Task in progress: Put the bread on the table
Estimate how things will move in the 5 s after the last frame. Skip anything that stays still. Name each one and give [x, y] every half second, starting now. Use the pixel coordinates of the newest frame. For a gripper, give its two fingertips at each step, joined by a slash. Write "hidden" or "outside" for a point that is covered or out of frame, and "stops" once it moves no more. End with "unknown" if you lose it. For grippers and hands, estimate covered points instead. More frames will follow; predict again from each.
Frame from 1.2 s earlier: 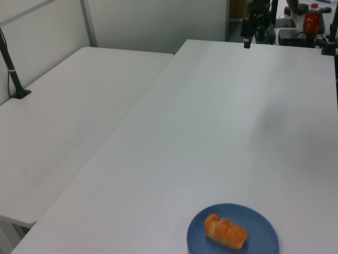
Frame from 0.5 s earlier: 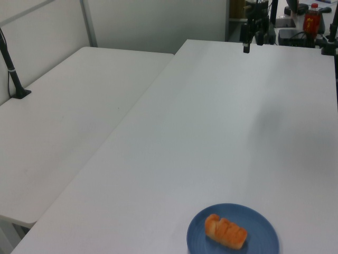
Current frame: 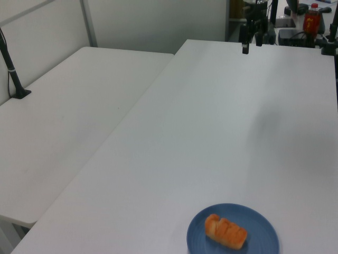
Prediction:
golden bread roll: [226, 232] [226, 232] [226, 232] [226, 232] [226, 232] [226, 232] [226, 232] [225, 232] [219, 227] [209, 209] [194, 174]
gripper: [259, 47]/[246, 54] [252, 53]/[241, 61] [240, 73]/[231, 81] [232, 132]/[220, 145] [227, 177]/[213, 195] [230, 204]/[216, 225] [232, 220]/[218, 242] [228, 229]/[220, 242] [222, 225]/[214, 236] [212, 207]/[204, 217] [197, 172]/[188, 180]

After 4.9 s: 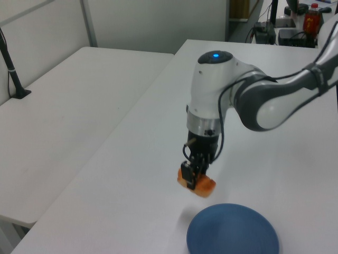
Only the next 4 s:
golden bread roll: [196, 183] [187, 141] [195, 117] [204, 117] [205, 114] stops
gripper: [201, 181]/[191, 189] [191, 138]/[183, 146] [199, 116]/[192, 123] [208, 115]/[202, 122] [210, 111]/[202, 120] [207, 105]/[199, 116] [227, 68]/[217, 78] [261, 54]/[252, 63] [271, 49]/[261, 57]

